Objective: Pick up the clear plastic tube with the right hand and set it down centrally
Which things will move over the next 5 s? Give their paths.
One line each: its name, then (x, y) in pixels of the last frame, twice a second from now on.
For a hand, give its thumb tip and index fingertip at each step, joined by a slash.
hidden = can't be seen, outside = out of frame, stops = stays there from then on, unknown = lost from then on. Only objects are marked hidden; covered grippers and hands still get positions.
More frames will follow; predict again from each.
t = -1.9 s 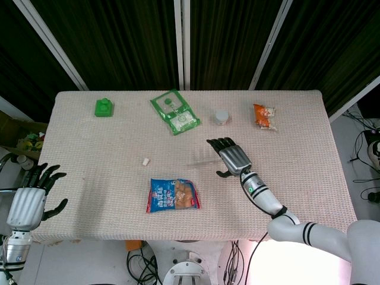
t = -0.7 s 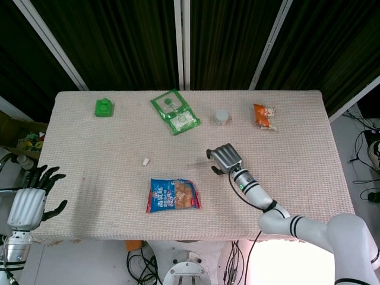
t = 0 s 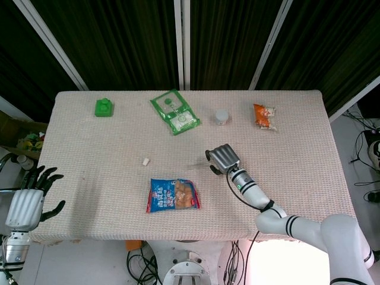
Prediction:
clear plastic tube: (210, 163) (213, 157) (237, 137) (243, 137) (244, 138) (243, 140) stops
small white stopper: (145, 162) (145, 162) (145, 162) (145, 162) (145, 162) (143, 166) hidden hidden (141, 168) stops
left robot hand: (64, 201)/(64, 176) (66, 199)/(66, 173) (99, 170)/(104, 157) (134, 159)/(140, 154) (144, 157)/(148, 156) (141, 162)/(143, 162) (140, 164)/(143, 165) (140, 162)/(144, 163) (143, 167)/(146, 156) (144, 172)/(148, 159) (142, 172)/(146, 162)
right robot hand: (211, 166)/(208, 160) (210, 161)/(208, 154) (238, 141)/(237, 134) (244, 142)/(243, 135) (245, 143)/(244, 136) (243, 144)/(243, 137) stops

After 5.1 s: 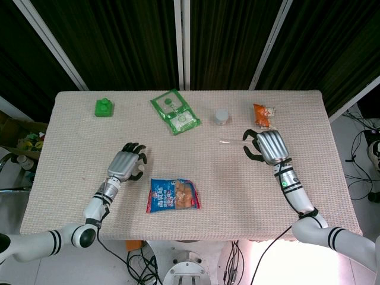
clear plastic tube: (244, 142) (243, 142) (243, 142) (238, 147) (223, 153) (202, 155) (197, 156) (197, 156) (196, 156) (196, 157) (198, 154)
small white stopper: (141, 168) (141, 168) (141, 167) (144, 156) (154, 150) (167, 150) (171, 150) (171, 151) (172, 150) (173, 151) (175, 153)
left robot hand: (142, 172)/(145, 163) (140, 171)/(143, 164) (140, 170)/(142, 164) (141, 159)/(143, 152) (149, 154)/(152, 146) (162, 154)/(165, 146) (167, 154)/(169, 146) (167, 154)/(170, 147) (168, 154)/(171, 146) (167, 153)/(169, 149) (158, 152)/(163, 133)
right robot hand: (245, 147)/(243, 140) (243, 147)/(243, 140) (243, 147)/(243, 140) (238, 151)/(236, 144) (220, 156)/(219, 149) (202, 158)/(201, 151) (196, 158)/(194, 152) (194, 158)/(193, 152) (191, 158)/(190, 151) (189, 158)/(188, 151) (198, 156)/(196, 149)

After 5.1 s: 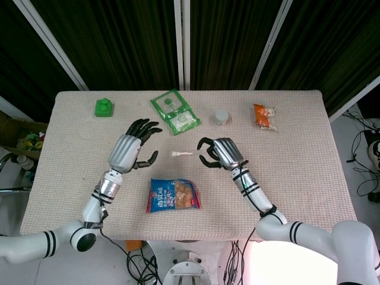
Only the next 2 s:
clear plastic tube: (199, 153) (206, 150) (202, 156) (206, 151) (206, 151)
small white stopper: (176, 154) (183, 150) (180, 153) (182, 148) (182, 148)
left robot hand: (157, 151)/(161, 130) (136, 153)/(138, 129) (132, 153)/(133, 131) (119, 151)/(119, 126) (58, 163)/(56, 138)
right robot hand: (200, 156)/(198, 149) (207, 153)/(206, 147) (203, 159)/(204, 151) (213, 159)/(210, 134) (288, 159)/(293, 126)

